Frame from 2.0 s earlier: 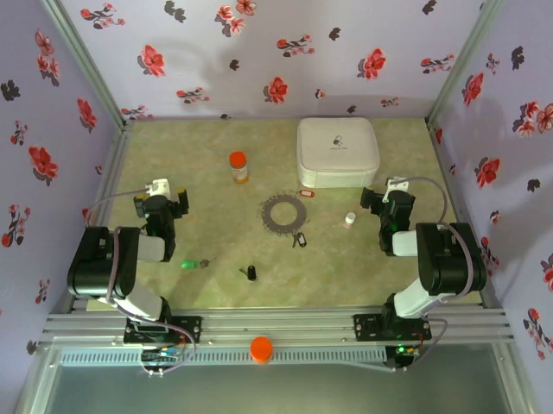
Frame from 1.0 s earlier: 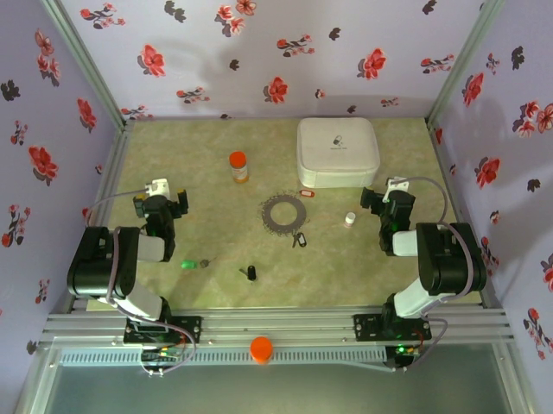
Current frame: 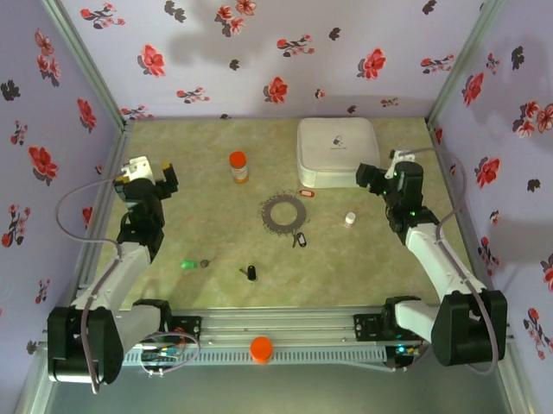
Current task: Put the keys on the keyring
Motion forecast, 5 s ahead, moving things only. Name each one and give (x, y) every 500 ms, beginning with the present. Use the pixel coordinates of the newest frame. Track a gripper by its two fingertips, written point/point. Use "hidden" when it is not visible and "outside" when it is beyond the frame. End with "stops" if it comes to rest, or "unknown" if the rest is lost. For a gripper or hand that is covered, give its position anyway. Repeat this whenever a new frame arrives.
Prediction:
robot's left gripper: (128, 174)/(162, 165) (164, 196)/(193, 189) (205, 215)/(229, 210) (216, 219)/(240, 213) stops
robot's right gripper: (365, 167)/(392, 173) (302, 192)/(323, 189) (286, 203)/(295, 201) (280, 211)/(286, 210) (277, 224)/(283, 224) (281, 229)/(286, 229) (279, 230)/(285, 229) (279, 232)/(285, 231) (280, 233)/(284, 232) stops

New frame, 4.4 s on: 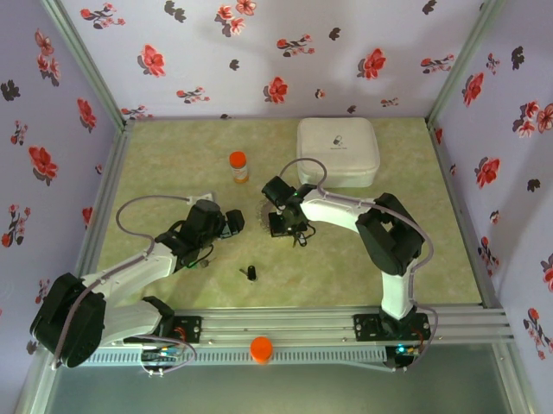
large metal keyring disc with tags: (281, 215) (280, 217) (279, 219) (279, 221) (279, 221) (281, 223) (284, 227) (285, 228) (281, 221) (275, 216) (272, 218)
robot's left gripper: (216, 222)/(238, 216) (215, 223)/(238, 217) (216, 224)/(238, 218) (216, 224)/(238, 218) (216, 224)/(238, 217) (215, 224)/(238, 218) (215, 224)/(238, 217) (215, 224)/(238, 218) (212, 216)/(236, 213) (212, 180)/(233, 187) (235, 169)/(249, 182)
robot's right gripper: (281, 232)/(281, 232) (282, 234)/(282, 234) (280, 237)/(280, 237) (275, 238)/(278, 237) (274, 237)/(277, 236) (277, 236)/(277, 236) (288, 244)/(288, 244) (288, 246)/(289, 246) (284, 233)/(284, 233) (278, 200)/(278, 200) (270, 202)/(270, 202)

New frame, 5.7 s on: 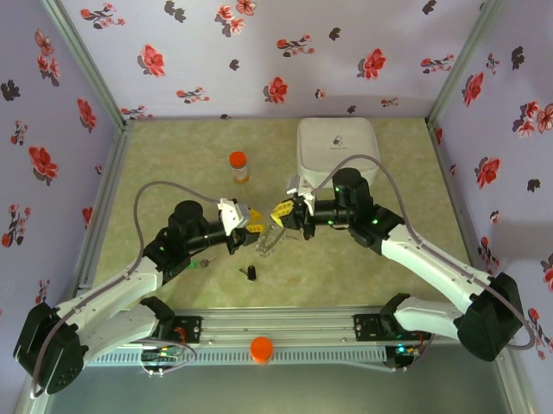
robot's left gripper: (262, 218)/(266, 226) (268, 222)/(271, 231) (272, 222)/(274, 229) (274, 226)/(274, 226) (273, 230)/(273, 230) (272, 232)/(272, 232) (273, 233)/(273, 233) (273, 232)/(273, 232) (272, 229)/(272, 229) stops
robot's right gripper: (273, 215)/(273, 214) (273, 218)/(273, 218) (272, 221)/(272, 221) (271, 222)/(271, 222) (285, 220)/(287, 211) (285, 228)/(286, 221) (283, 223)/(286, 212) (284, 241)/(285, 227) (281, 238)/(281, 228) (280, 243)/(280, 233) (286, 228)/(287, 220)

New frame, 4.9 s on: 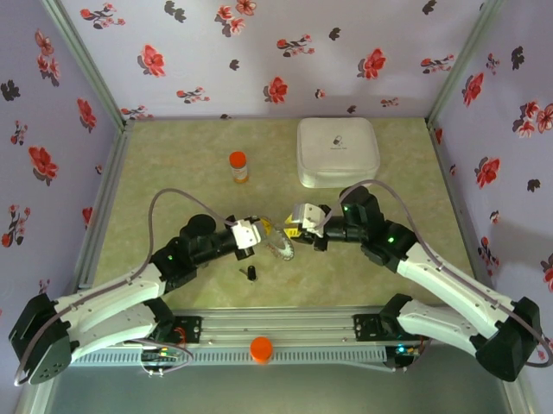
large metal keyring disc with tags: (276, 239) (276, 243) (278, 247) (281, 248) (278, 248) (276, 244) (260, 234) (241, 223) (222, 212) stops
robot's left gripper: (271, 226)/(271, 226) (272, 231)/(272, 231) (275, 235)/(275, 235) (274, 231)/(275, 237) (276, 236)/(277, 237) (275, 231)/(275, 231) (261, 210)/(261, 210) (219, 185)/(219, 185) (207, 192)/(207, 192) (209, 197)/(209, 197) (208, 197)/(208, 197)
robot's right gripper: (286, 230)/(287, 223) (283, 234)/(284, 222) (279, 236)/(279, 232) (281, 237)/(281, 237) (280, 238)/(280, 238) (284, 241)/(284, 230) (291, 227)/(296, 213) (272, 243)/(277, 233) (253, 271)/(260, 266) (251, 281)/(258, 279) (253, 282)/(254, 282)

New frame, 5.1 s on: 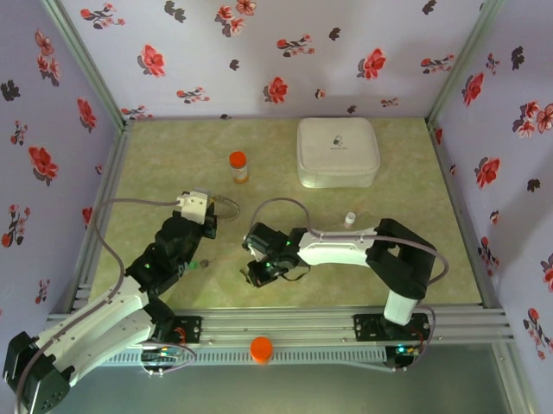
large metal keyring disc with tags: (219, 208) (227, 216) (231, 221) (233, 221) (234, 220) (234, 220) (234, 220) (234, 221) (243, 225) (239, 224) (238, 221)
key with black tag: (250, 273) (270, 269) (281, 262) (281, 252) (281, 252) (283, 252) (285, 252) (287, 253) (284, 254) (296, 273) (304, 269)
robot's left gripper: (208, 197)/(208, 197) (218, 202)/(218, 202) (225, 205)/(225, 205) (226, 204)/(226, 204) (226, 203)/(226, 203) (226, 203)/(226, 203) (226, 203)/(226, 203) (226, 203)/(226, 203) (238, 211)/(238, 211) (232, 206)/(232, 206) (230, 204)/(230, 204)
robot's right gripper: (255, 281)/(255, 281) (288, 262)/(288, 262) (288, 260)/(288, 260) (285, 261)/(289, 259) (286, 262)/(290, 260) (289, 264)/(293, 262) (289, 262)/(289, 262) (290, 258)/(290, 258) (292, 251)/(292, 251) (303, 277)/(304, 277) (306, 264)/(306, 264)

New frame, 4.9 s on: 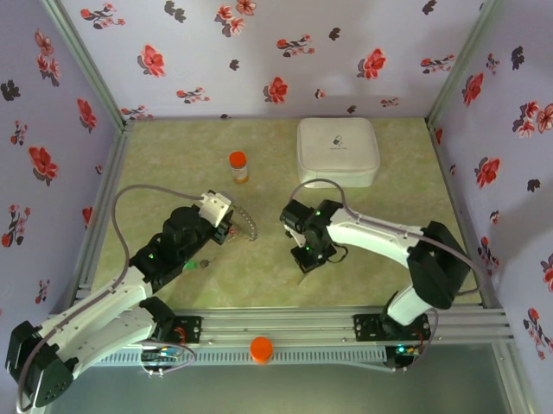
large metal keyring disc with tags: (239, 221) (237, 219) (236, 219) (235, 220) (237, 218) (237, 218) (237, 219) (237, 219) (247, 226) (262, 237) (262, 236)
key with black tag: (305, 273) (300, 257) (298, 250) (298, 249) (298, 249) (298, 249) (298, 249) (297, 245) (291, 230) (288, 227) (289, 222)
robot's left gripper: (230, 204)/(230, 204) (228, 202)/(228, 202) (228, 203)/(228, 203) (227, 201)/(227, 201) (228, 201)/(228, 201) (228, 201)/(228, 201) (228, 201)/(228, 201) (228, 201)/(228, 201) (241, 209)/(241, 209) (258, 220)/(258, 220) (260, 220)/(260, 220)
robot's right gripper: (308, 268)/(308, 268) (301, 251)/(302, 251) (292, 244)/(296, 242) (293, 238)/(302, 234) (291, 244)/(298, 241) (291, 243)/(294, 242) (291, 244)/(293, 242) (291, 239)/(292, 238) (291, 226)/(291, 226) (288, 219)/(288, 219) (288, 216)/(288, 216)

